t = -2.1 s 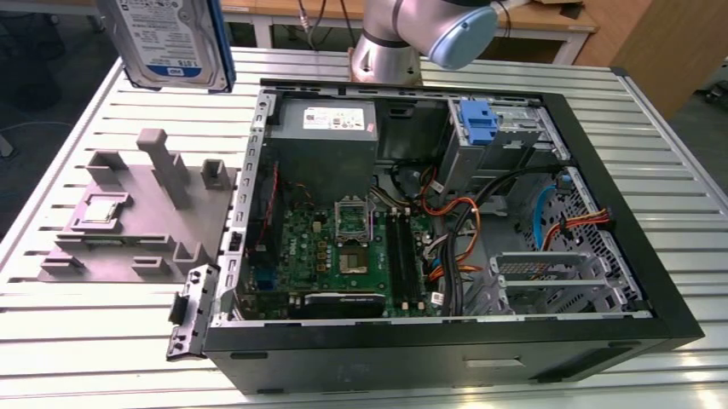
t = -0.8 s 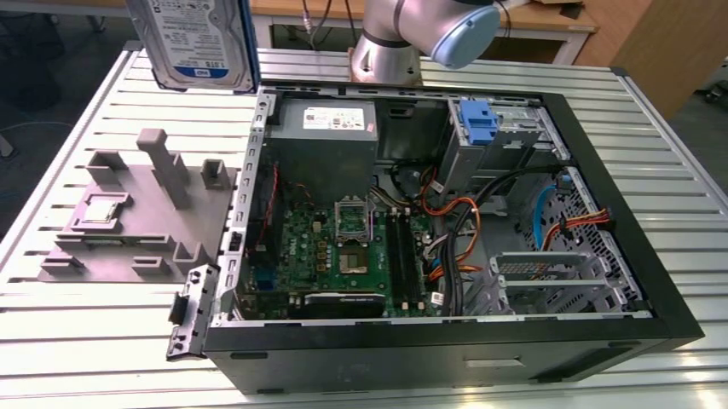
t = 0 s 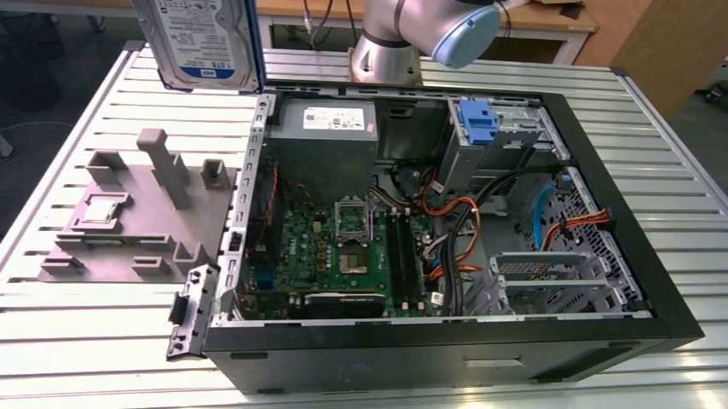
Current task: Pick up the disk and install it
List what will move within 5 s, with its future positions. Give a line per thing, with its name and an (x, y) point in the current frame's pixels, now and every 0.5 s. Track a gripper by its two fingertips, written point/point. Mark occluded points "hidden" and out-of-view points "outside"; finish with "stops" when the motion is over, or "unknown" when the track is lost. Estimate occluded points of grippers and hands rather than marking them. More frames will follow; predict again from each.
hard disk in blue caddy: (201, 30) (200, 31) (199, 34) (205, 35) (217, 35) (222, 35) (227, 35) (232, 35) (234, 35) stops

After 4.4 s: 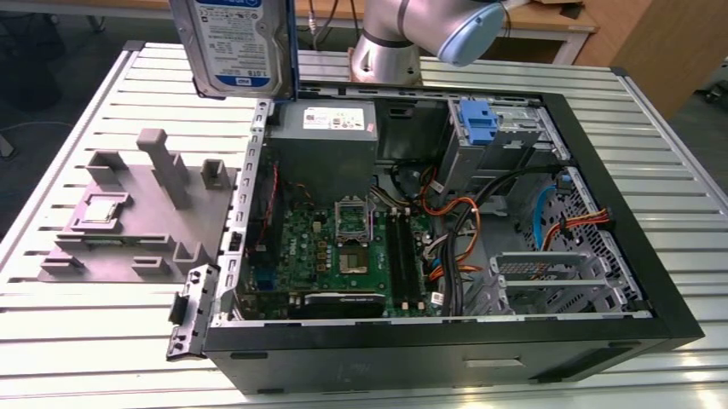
hard disk in blue caddy: (235, 35) (239, 35) (242, 35) (246, 35) (245, 36) (247, 38) (266, 41) (285, 41) (309, 42) (320, 48) (329, 54)
gripper: outside outside outside outside outside outside/(197, 3) outside/(220, 6) outside/(247, 8) outside/(274, 10) (289, 0)/(285, 15) (288, 14)/(284, 29)

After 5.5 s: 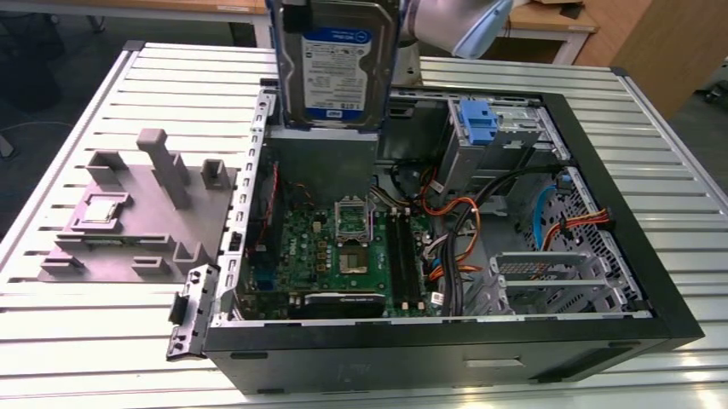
hard disk in blue caddy: (337, 61) (352, 67) (368, 72) (378, 77) (404, 80) (409, 81) (410, 82) (410, 85) (411, 88) stops
gripper: (303, 19)/(301, 35) (328, 22)/(327, 38) (332, 32)/(331, 49) (343, 41)/(342, 59) (368, 45)/(368, 62) (371, 45)/(372, 62) (371, 46)/(372, 63) (371, 46)/(372, 63) (372, 48)/(372, 65) (372, 54)/(373, 72) (373, 60)/(374, 78)

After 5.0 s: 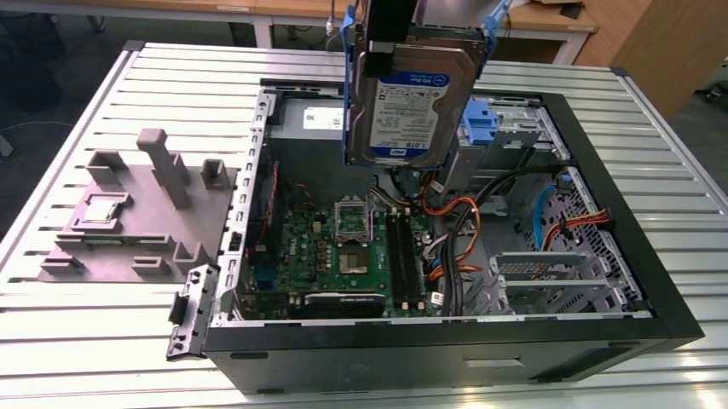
hard disk in blue caddy: (412, 93) (416, 95) (420, 96) (424, 98) (429, 101) (434, 104) (438, 107) (442, 110) (444, 112) (446, 115) (448, 117)
gripper: (373, 60)/(374, 78) (376, 62)/(377, 80) (383, 62)/(385, 80) (385, 62)/(387, 81) (386, 62)/(387, 81) (387, 69)/(389, 89) (396, 71)/(398, 90) (400, 71)/(403, 91) (401, 73)/(403, 93) (401, 76)/(404, 96) (403, 80)/(405, 100)

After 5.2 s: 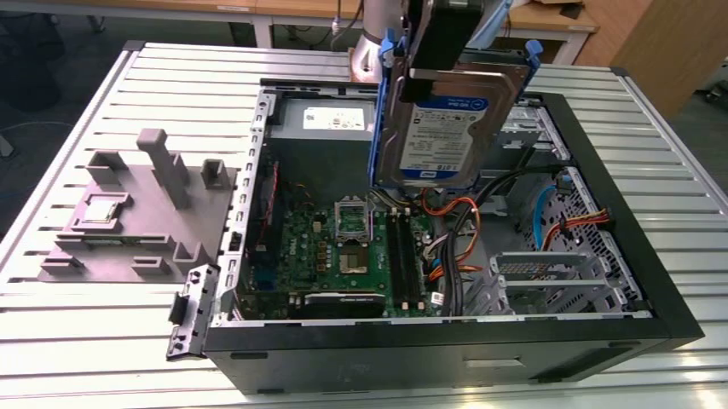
hard disk in blue caddy: (449, 118) (455, 122) (463, 130) (474, 139) (493, 141) (499, 147) (509, 156) (523, 162) (541, 166) (553, 172) (563, 177)
gripper: (407, 80)/(409, 100) (414, 83)/(417, 103) (416, 96)/(420, 118) (429, 100)/(433, 123) (452, 102)/(457, 124) (456, 109)/(462, 132) (461, 121)/(468, 145) (482, 124)/(490, 148) (503, 126)/(512, 150) (509, 133)/(519, 158) (517, 140)/(527, 166)

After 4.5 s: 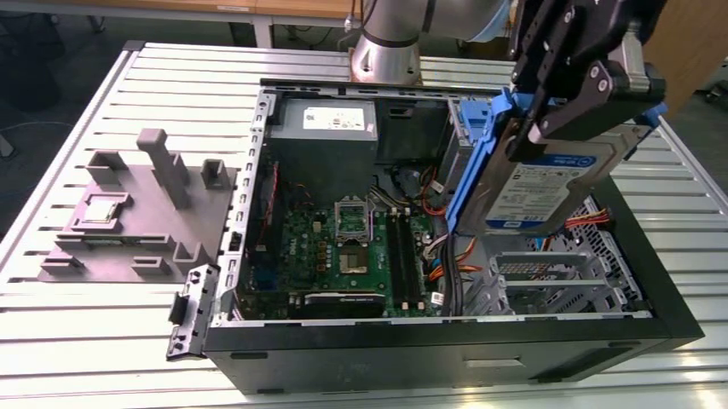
hard disk in blue caddy: (553, 172) (563, 177) (574, 181) (588, 183) (591, 189) (597, 193) (607, 195) (610, 204) (610, 209) (609, 212) (609, 215)
gripper: (509, 133)/(519, 158) (517, 140)/(527, 166) (535, 142)/(546, 168) (548, 144)/(559, 170) (550, 151)/(562, 177) (562, 154)/(574, 180) (571, 158)/(584, 184) (574, 165)/(587, 192) (574, 172)/(587, 199) (574, 176)/(587, 203) (575, 179)/(588, 206)

